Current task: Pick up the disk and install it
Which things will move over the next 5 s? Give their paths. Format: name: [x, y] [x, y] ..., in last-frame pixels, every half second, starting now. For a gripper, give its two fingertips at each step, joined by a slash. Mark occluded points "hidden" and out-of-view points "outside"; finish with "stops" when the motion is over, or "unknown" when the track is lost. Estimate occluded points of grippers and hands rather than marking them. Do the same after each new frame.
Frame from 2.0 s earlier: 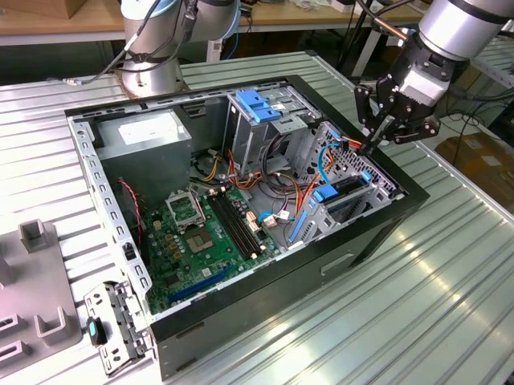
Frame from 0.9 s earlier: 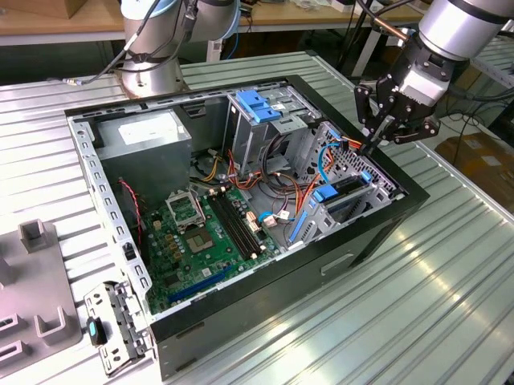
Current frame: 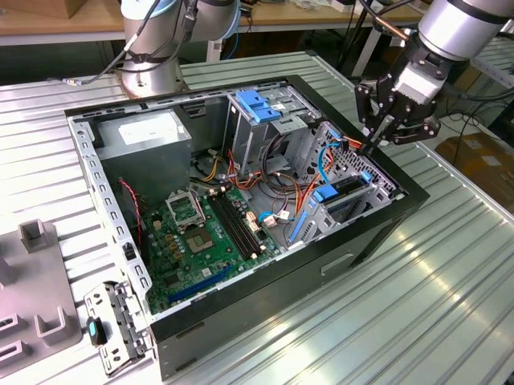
gripper: [366, 146]/[370, 148] [367, 145]/[371, 148] [368, 145]/[371, 148] [368, 146]/[371, 148] [362, 148]/[365, 151] [362, 150]/[365, 153] [359, 151]/[362, 154] stops

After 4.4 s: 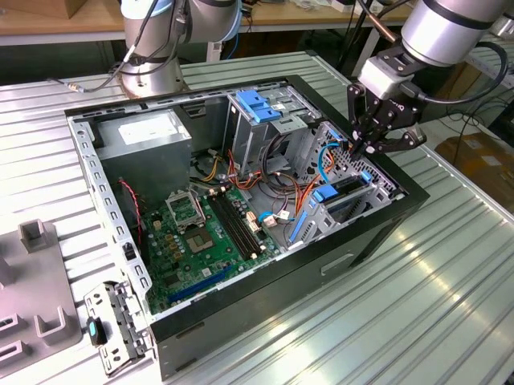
black power connector with colored wires: [352, 150] [352, 151] [352, 151] [351, 153] [351, 155] [350, 156] [349, 159] [347, 162] [345, 165] stops
gripper: [357, 152]/[360, 155] [357, 152]/[360, 155] [357, 152]/[360, 155] [360, 155]/[363, 158] [360, 156]/[363, 159] [359, 157]/[361, 160] [356, 159]/[359, 163] [357, 163]/[360, 166] [352, 166]/[354, 170] stops

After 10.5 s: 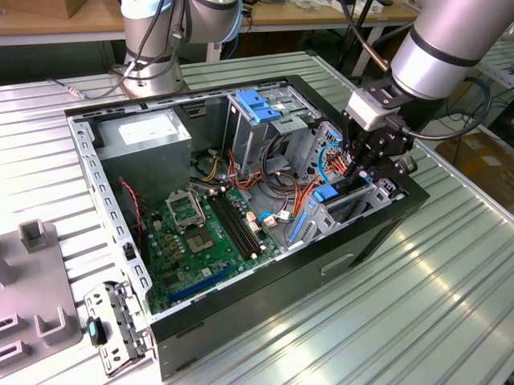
gripper: [351, 175]/[354, 178] [352, 170]/[358, 176] [356, 169]/[358, 171] [357, 170]/[357, 170] [356, 170]/[357, 170] [356, 170]/[357, 170] [355, 170]/[355, 171] [353, 171]/[354, 171] [356, 167]/[356, 167] [360, 160]/[360, 160] [355, 157]/[356, 158]

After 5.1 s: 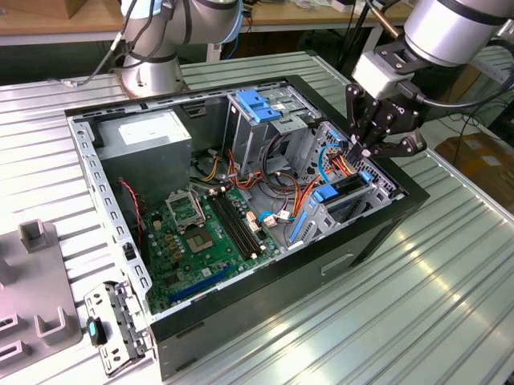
gripper: [355, 157]/[355, 157] [358, 150]/[358, 151] [353, 147]/[353, 148] [350, 146]/[350, 146] [347, 141]/[347, 142] [345, 136]/[345, 136] [344, 135]/[346, 136] [341, 136]/[348, 141] [343, 139]/[350, 144] stops

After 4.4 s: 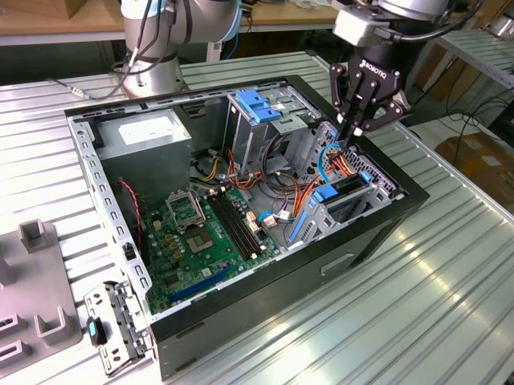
gripper: [342, 139]/[349, 144] [341, 139]/[347, 145] [341, 143]/[346, 147] [343, 147]/[344, 147] [344, 148]/[350, 153] [348, 153]/[351, 156] [348, 155]/[351, 157] [349, 159]/[352, 161] stops

